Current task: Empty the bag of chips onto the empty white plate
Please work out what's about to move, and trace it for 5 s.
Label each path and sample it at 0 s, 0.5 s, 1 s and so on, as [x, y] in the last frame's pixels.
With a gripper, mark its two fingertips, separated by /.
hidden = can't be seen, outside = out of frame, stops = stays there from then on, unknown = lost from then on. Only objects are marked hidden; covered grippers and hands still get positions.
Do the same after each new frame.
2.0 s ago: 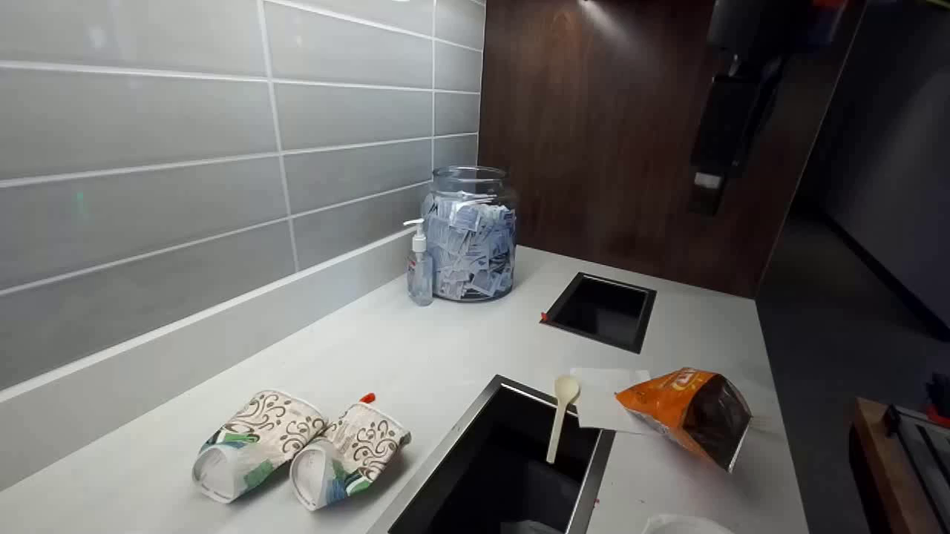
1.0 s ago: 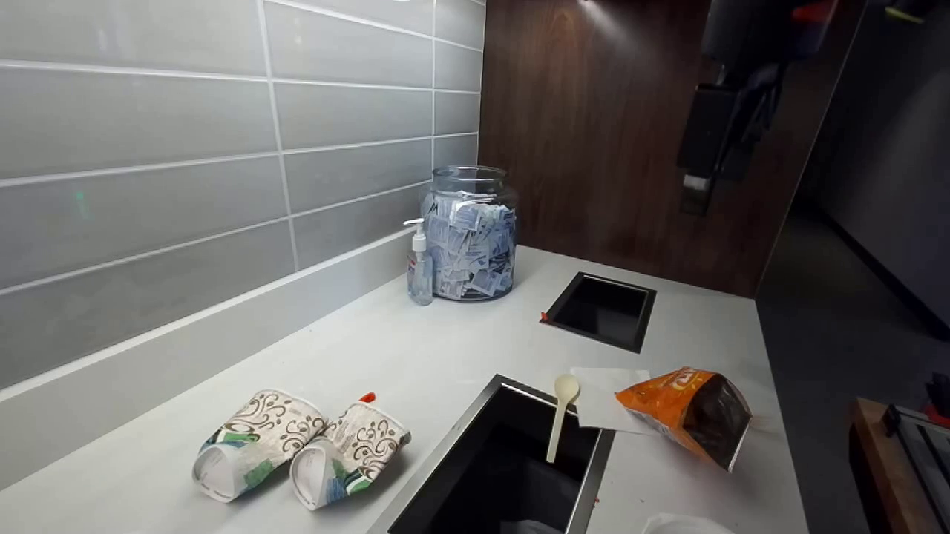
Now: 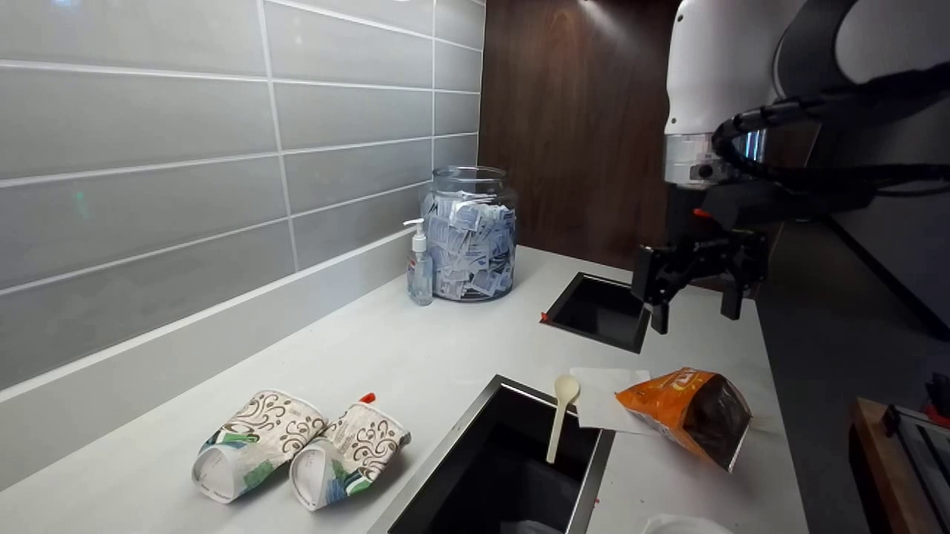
orange chip bag: [692, 412] [692, 412] [692, 412] [692, 412] [687, 415] [670, 405] [654, 384] [647, 384] [630, 385] [617, 387] [614, 403]
gripper: [726, 317]/[662, 330] [705, 350]/[641, 356] [704, 366]/[639, 371] [711, 379]/[648, 385] [694, 391]/[665, 394] [670, 378]/[669, 378] [643, 353]/[642, 353] [639, 355]/[638, 355] [624, 351]/[623, 351] [591, 345]/[591, 345] [585, 368]/[585, 368]

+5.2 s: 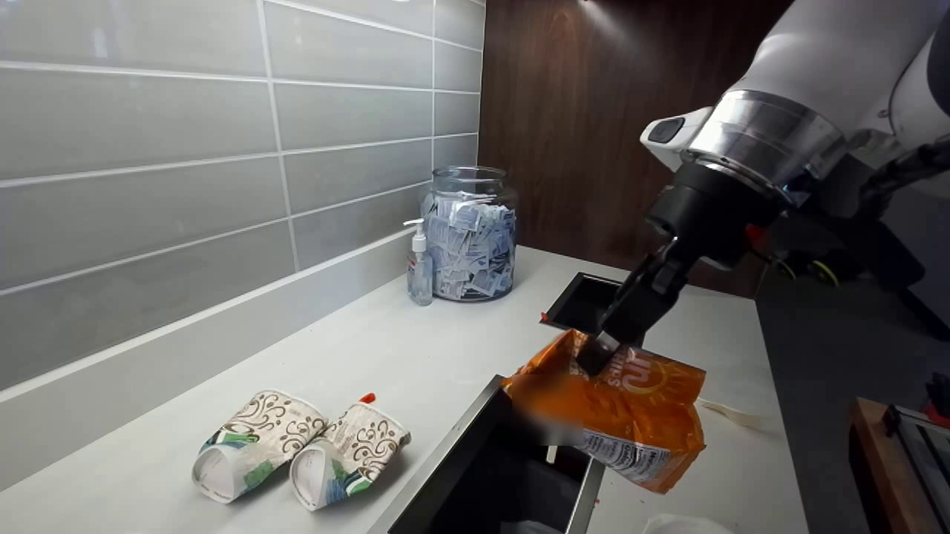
orange chip bag: [613, 409] [632, 426] [656, 414] [671, 419] [692, 427] [742, 437] [783, 437] [798, 425] [811, 414] [828, 405] [830, 403]
gripper: [586, 369]/[586, 369] [595, 383]/[595, 384] [621, 366]/[622, 366] [649, 377]/[650, 377] [694, 386]/[696, 386] [695, 388]/[697, 388] [770, 393]/[772, 393] [756, 380]/[758, 380] [784, 369]/[786, 369] [815, 361]/[817, 361] [824, 361]/[826, 361]

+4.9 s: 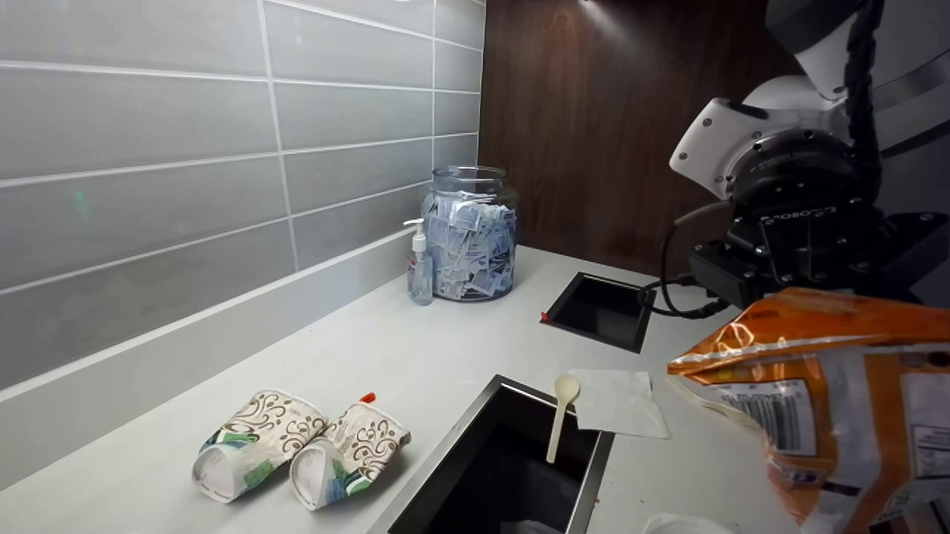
orange chip bag: [839, 405] [812, 394] [803, 379] [813, 362] [823, 344] [834, 334] [846, 330] [857, 326] [864, 325] [865, 325] [840, 325]
gripper: [824, 361]/[826, 361] [793, 358]/[795, 358] [770, 350]/[772, 350] [793, 316]/[795, 316] [790, 298]/[792, 298] [820, 296]/[822, 295] [834, 301]/[836, 301] [833, 290]/[835, 290] stops

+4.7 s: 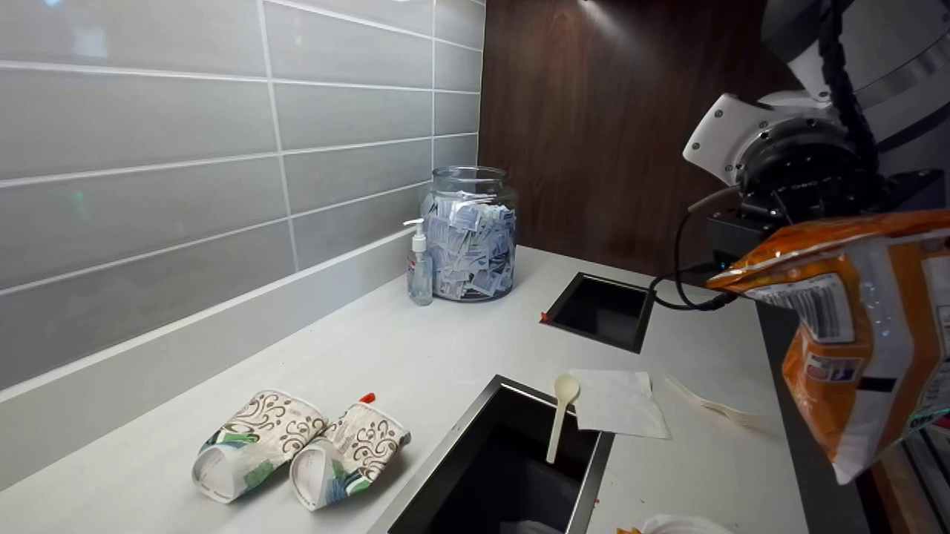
orange chip bag: [865, 325] [827, 325] [776, 320] [713, 304] [712, 296] [712, 295] [709, 302] [697, 333] [694, 361] [689, 383] [684, 390]
gripper: [844, 287]/[846, 287] [815, 295]/[817, 295] [749, 290]/[751, 290] [706, 277]/[707, 277] [699, 276]/[699, 276] [704, 276]/[704, 276] [684, 286]/[684, 286] [675, 315]/[675, 315] [679, 344]/[678, 345] [680, 350]/[670, 363] [678, 325]/[652, 350]

